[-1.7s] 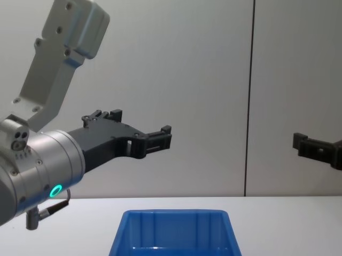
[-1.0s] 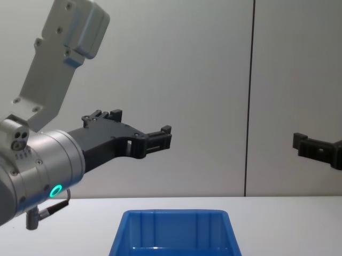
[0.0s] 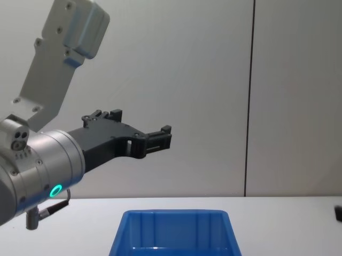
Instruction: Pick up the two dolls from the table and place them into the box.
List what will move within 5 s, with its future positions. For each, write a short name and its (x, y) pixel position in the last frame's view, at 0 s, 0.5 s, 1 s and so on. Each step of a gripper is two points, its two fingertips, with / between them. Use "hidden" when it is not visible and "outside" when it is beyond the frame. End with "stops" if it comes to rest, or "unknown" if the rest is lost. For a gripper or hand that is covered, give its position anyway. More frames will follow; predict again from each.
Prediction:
brown toy horse: hidden hidden hidden hidden hidden (324, 201) (270, 205) (203, 210) hidden hidden hidden
right gripper: (338, 212)/(341, 191) outside outside outside outside (319, 210)/(336, 196) (262, 205)/(283, 188) (191, 198)/(217, 179) (174, 213)/(213, 181) (219, 215)/(258, 186) (266, 238)/(303, 213)

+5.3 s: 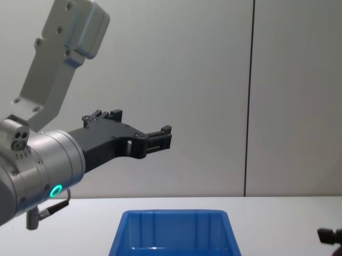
pink toy pig: hidden hidden hidden (283, 255) (282, 231) (247, 187) (203, 250) (196, 254) stops
left gripper: (118, 114)/(167, 130) (118, 114)/(167, 130) (118, 114)/(167, 130) (118, 114)/(167, 130) (118, 114)/(167, 130) (118, 114)/(167, 130) (118, 114)/(167, 130) (118, 114)/(167, 130) (118, 114)/(167, 130) (78, 147)/(132, 163) (39, 181)/(97, 196)
right gripper: (284, 255)/(322, 235) outside outside outside (282, 241)/(302, 228) (246, 202)/(266, 190) (197, 204)/(222, 187) (201, 204)/(240, 177) (255, 198)/(293, 171) (270, 197)/(308, 170) (285, 197)/(323, 170)

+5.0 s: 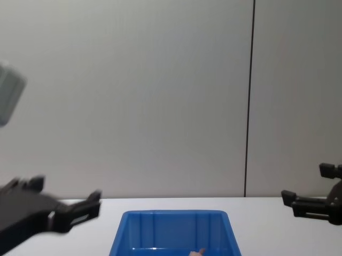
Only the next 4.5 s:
blue toy figure: hidden hidden hidden hidden hidden hidden (70, 220) (127, 161) (155, 143) hidden
left gripper: (39, 181)/(97, 196) (3, 238)/(60, 251) outside outside outside outside (61, 216)/(86, 224) (118, 157)/(142, 165) (146, 132)/(179, 143) (146, 123)/(189, 137)

